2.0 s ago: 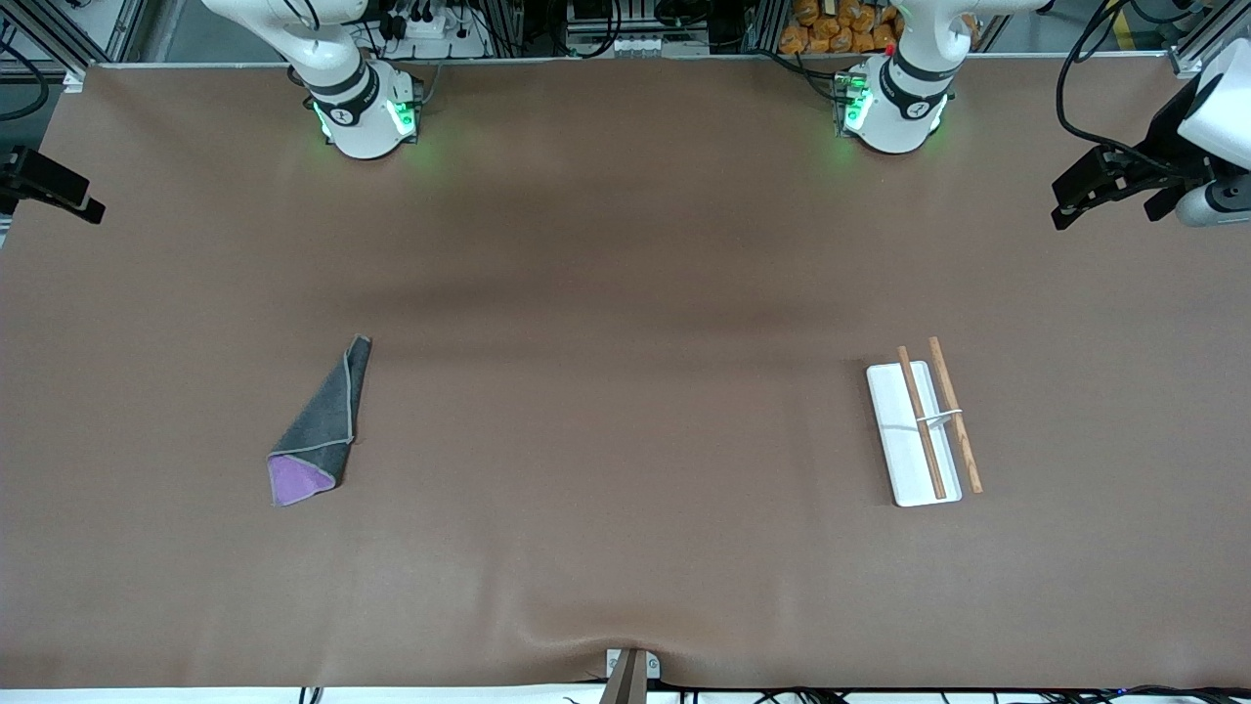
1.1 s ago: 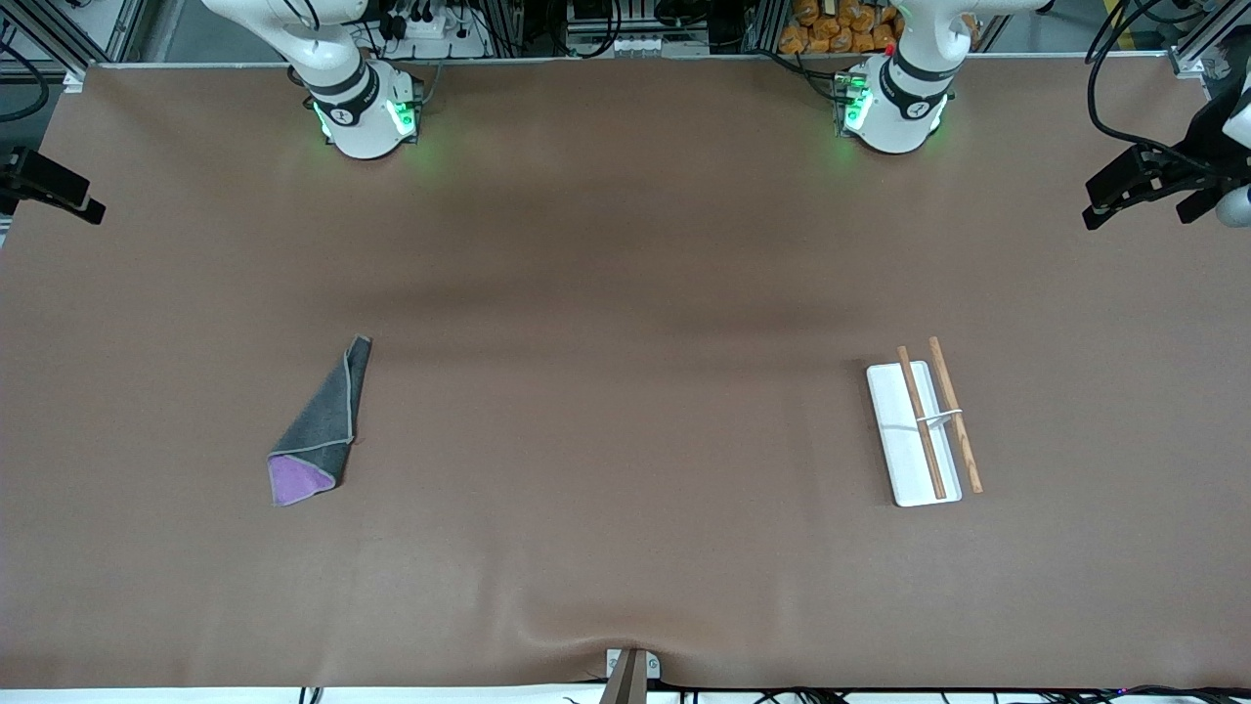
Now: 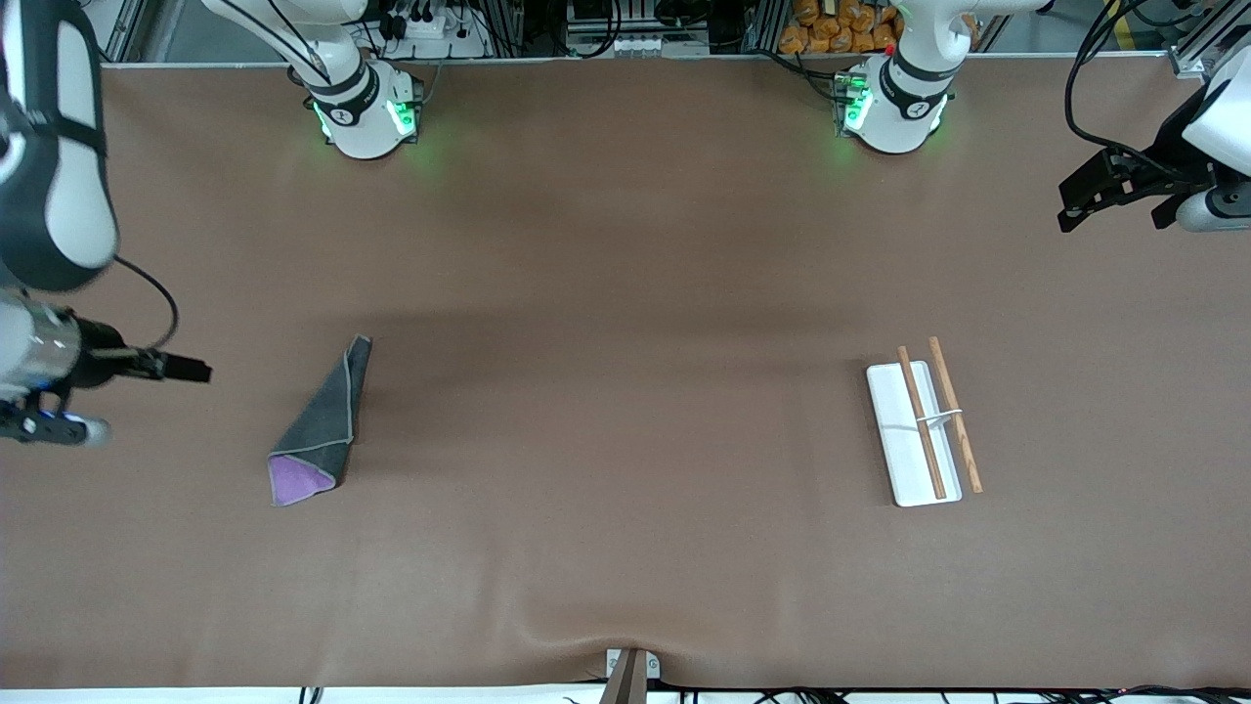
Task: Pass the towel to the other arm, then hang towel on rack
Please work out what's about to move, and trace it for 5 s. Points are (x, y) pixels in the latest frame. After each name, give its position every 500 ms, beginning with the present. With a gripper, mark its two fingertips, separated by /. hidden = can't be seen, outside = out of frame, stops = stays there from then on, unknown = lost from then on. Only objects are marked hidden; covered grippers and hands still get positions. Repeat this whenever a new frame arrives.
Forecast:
grey and purple towel: (323, 430) (323, 430) (323, 430) (323, 430) (323, 430) (323, 430) (323, 430) (321, 433) (300, 446) (285, 459) (320, 452)
robot's right gripper: (143, 367)/(206, 374) (200, 419)/(257, 421) (243, 427)/(293, 431) (256, 437)/(302, 444) (262, 441)/(306, 449) (263, 443)/(305, 451) (284, 446)/(294, 447) (286, 448)/(288, 448) (259, 459)/(261, 459) (242, 454)/(244, 454) (292, 435)/(294, 435)

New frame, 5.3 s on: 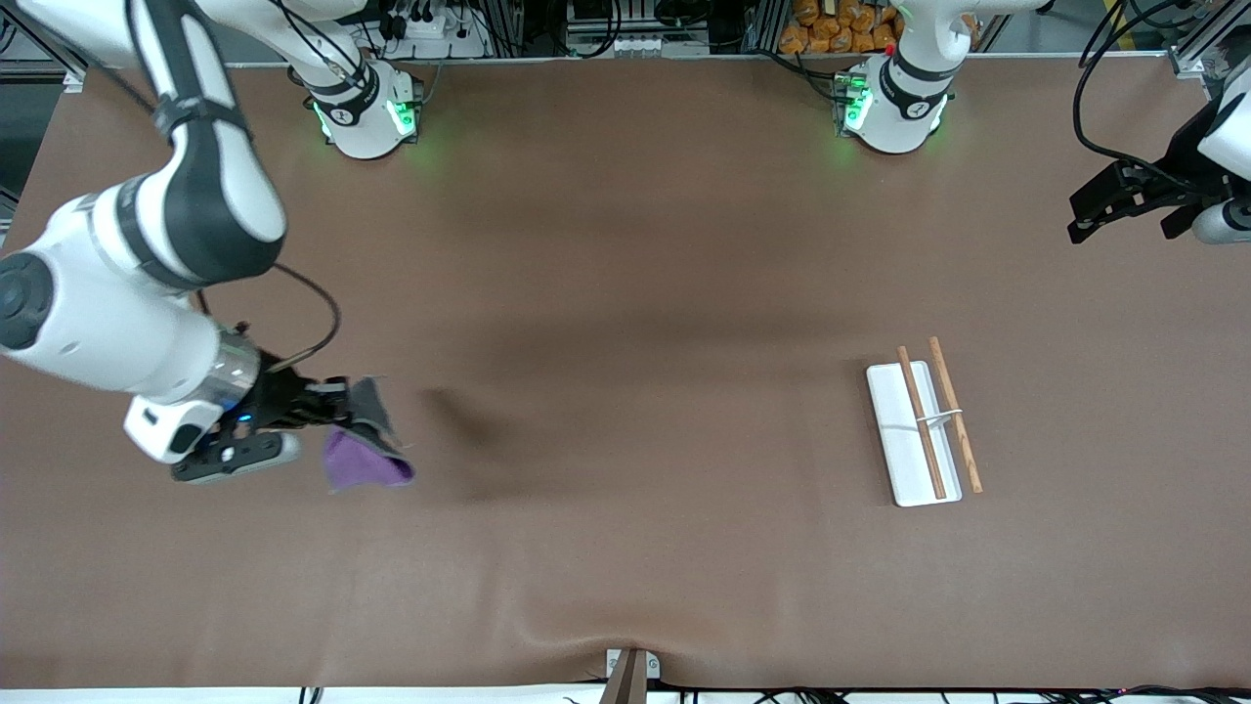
grey and purple towel: (366, 438) (474, 410) (546, 390) (572, 395) (601, 383) (654, 379) (673, 384) stops
robot's left gripper: (1076, 237)/(1161, 232) (1073, 245)/(1158, 240) (1021, 294)/(1098, 294) (960, 335)/(1034, 339) (868, 368)/(936, 364) (819, 368)/(878, 350) (763, 363)/(809, 327) (737, 362)/(773, 321) (717, 351)/(745, 312) (706, 347)/(724, 315) (702, 345)/(716, 320)
robot's right gripper: (350, 420)/(353, 420) (458, 392)/(461, 391) (536, 364)/(539, 364) (571, 356)/(573, 356) (606, 352)/(608, 353) (656, 347)/(658, 348) (685, 347)/(686, 348) stops

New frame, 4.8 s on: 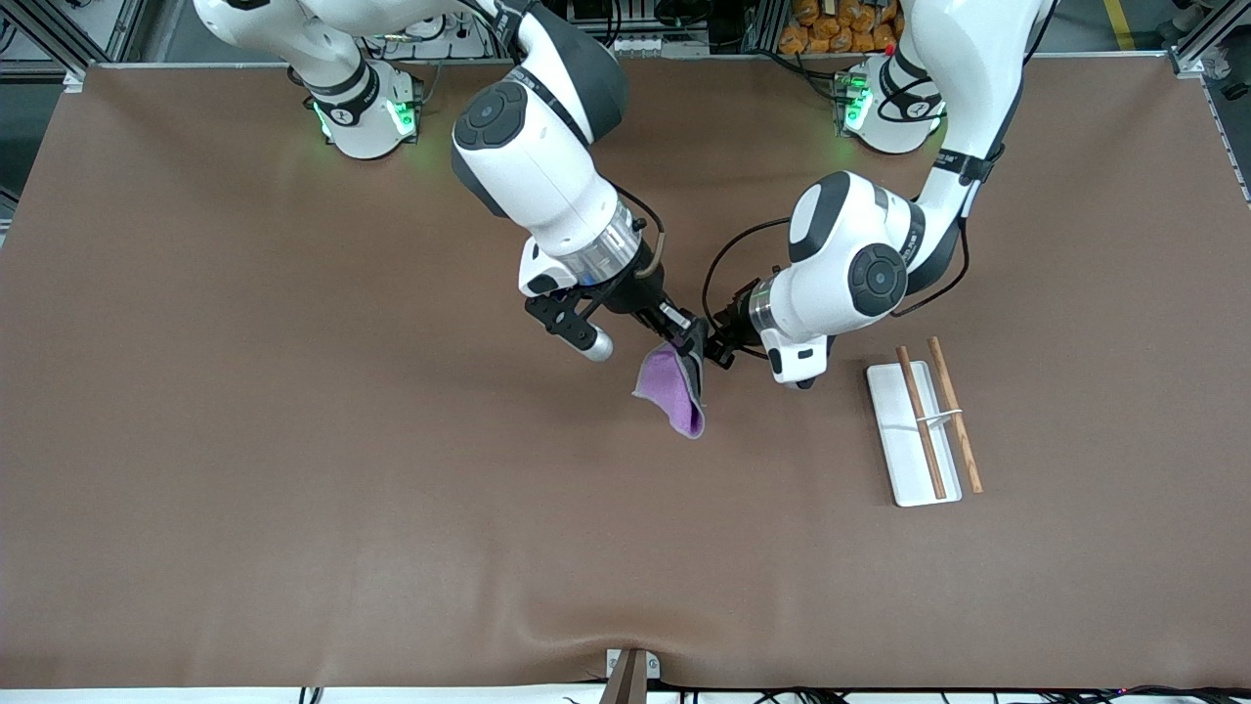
grey and purple towel: (674, 383) (674, 383) (673, 384) (674, 384) (684, 376) (821, 375) (884, 379) (936, 383) (851, 374) (904, 397) (925, 394)
robot's left gripper: (703, 346)/(717, 320) (702, 342)/(715, 319) (704, 336)/(711, 324) (707, 340)/(707, 339) (739, 361)/(739, 360) (828, 359)/(829, 358) (917, 348)/(918, 348) (943, 349)/(944, 348) (937, 351)/(939, 351) (963, 372)/(964, 371) (1030, 379)/(1031, 378)
robot's right gripper: (685, 348)/(687, 349) (685, 348)/(687, 349) (685, 348)/(687, 349) (685, 348)/(686, 349) (684, 349)/(686, 350) (668, 345)/(694, 360) (644, 343)/(691, 373) (579, 367)/(631, 393) (471, 377)/(531, 394) (344, 398)/(406, 403) (231, 356)/(301, 355)

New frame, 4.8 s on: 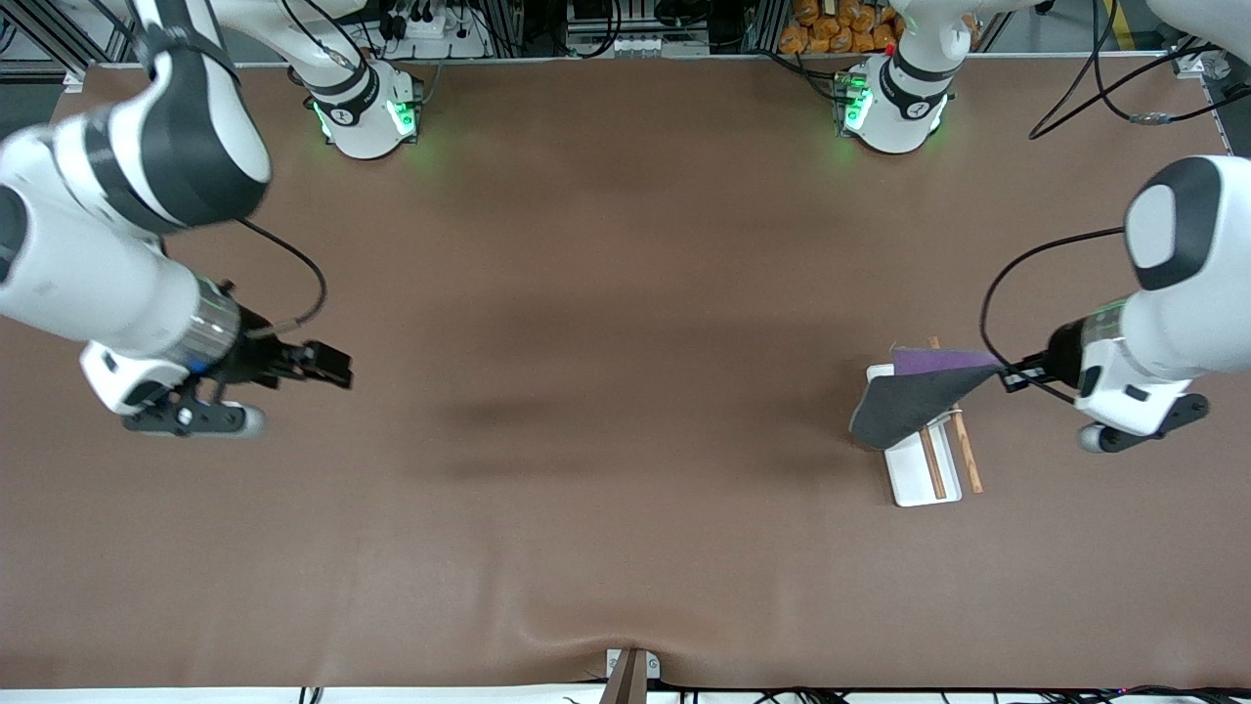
grey and purple towel: (919, 395) (937, 393) (944, 393) (949, 393) (921, 397) stops
robot's left gripper: (1006, 377)/(1007, 377) (1049, 381)/(1050, 381) (1064, 387)/(1065, 387) (1077, 388)/(1078, 387) (1074, 394)/(1103, 385) (1114, 362)/(1180, 349) (1141, 309)/(1220, 300) (1128, 285)/(1212, 278) (1090, 283)/(1175, 281) (1075, 274)/(1161, 272) (1080, 259)/(1165, 257)
robot's right gripper: (279, 381)/(346, 381) (130, 318)/(205, 314) (8, 247)/(88, 247) (39, 229)/(116, 234) (61, 229)/(137, 232) (57, 238)/(141, 242) (45, 236)/(124, 241) (38, 228)/(118, 234) stops

